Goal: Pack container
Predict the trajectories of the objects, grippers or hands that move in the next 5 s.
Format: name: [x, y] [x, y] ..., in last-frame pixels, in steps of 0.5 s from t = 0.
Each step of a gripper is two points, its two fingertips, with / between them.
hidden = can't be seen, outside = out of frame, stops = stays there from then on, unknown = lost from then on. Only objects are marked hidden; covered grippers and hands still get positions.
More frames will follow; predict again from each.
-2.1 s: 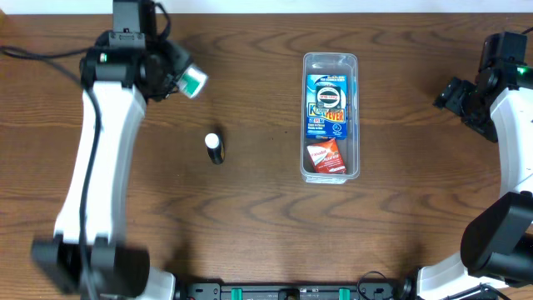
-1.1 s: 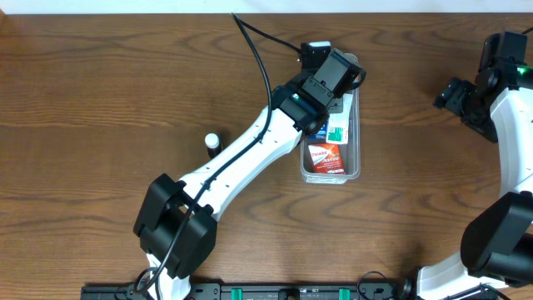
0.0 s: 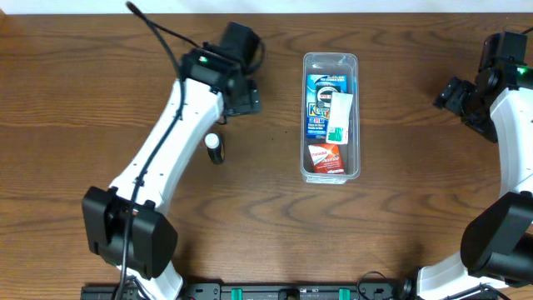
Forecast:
dark bottle with white cap: [215, 149] [215, 149] [215, 149] [215, 149] [215, 149] [215, 149] [215, 149] [216, 149] [218, 149] [219, 142] [219, 133]
robot's left gripper: [202, 107]/[245, 104] [191, 130]/[234, 127] [196, 137]/[238, 133] [194, 141]/[234, 136] [198, 143]/[238, 140] [200, 150]/[238, 148] [203, 152]/[237, 150] [210, 151]/[231, 150] [215, 151]/[227, 150] [214, 153]/[225, 152] [229, 115]/[241, 114]

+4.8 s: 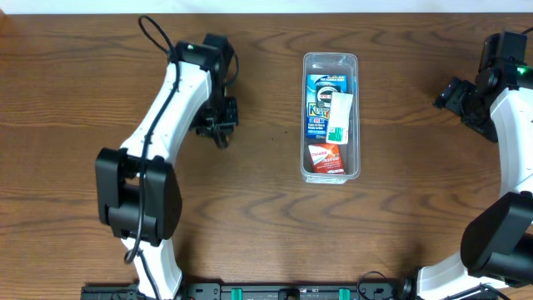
robot's left gripper: [215, 134]/[227, 133] [288, 111]/[301, 112] [338, 131]/[351, 132] [336, 137]/[349, 138] [333, 142]/[346, 143] [336, 149]/[349, 150] [334, 158]/[346, 160] [328, 160]/[340, 162] [334, 163]/[346, 164] [321, 164]/[334, 166] [322, 157]/[335, 158]

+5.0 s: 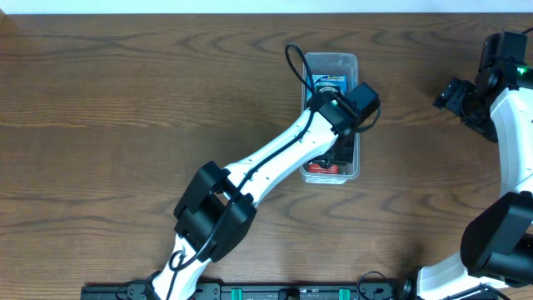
dark bottle with white cap: hidden hidden [337, 165] [342, 166] [348, 167] [351, 167] hidden hidden hidden hidden [349, 165]
robot's left gripper: [322, 157]/[335, 158] [333, 148]/[347, 149] [336, 146]/[351, 147] [338, 148]/[351, 150] [341, 154]/[360, 156] [341, 153]/[360, 157] [343, 161]/[366, 167] [352, 164]/[377, 171] [343, 155]/[367, 163] [342, 156]/[366, 164] [330, 150]/[354, 157]

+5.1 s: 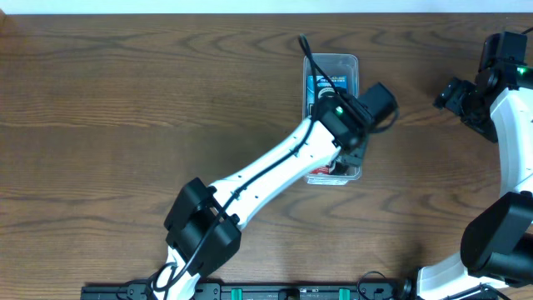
robot's left gripper: [326, 146]/[350, 153] [303, 139]/[327, 143] [305, 140]/[328, 145] [293, 143]/[320, 147] [218, 123]/[246, 119] [167, 173]/[216, 169] [137, 215]/[191, 212] [166, 177]/[218, 190] [177, 167]/[220, 180] [163, 170]/[205, 177] [153, 163]/[198, 169]

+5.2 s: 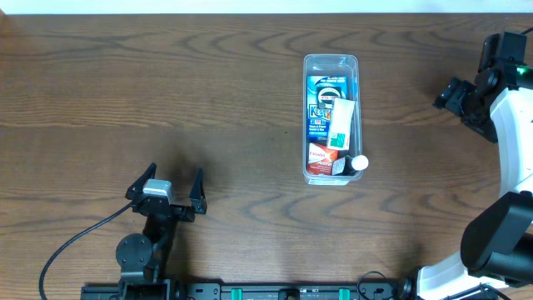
robot's right gripper: [446, 105]/[484, 129] [446, 105]/[484, 129] [446, 105]/[484, 129] [446, 105]/[484, 129] [459, 85]/[501, 113] [478, 101]/[528, 130] [437, 147]/[481, 164] [405, 154]/[449, 157] [396, 163]/[439, 163] [389, 167]/[433, 165] [389, 168]/[433, 165]

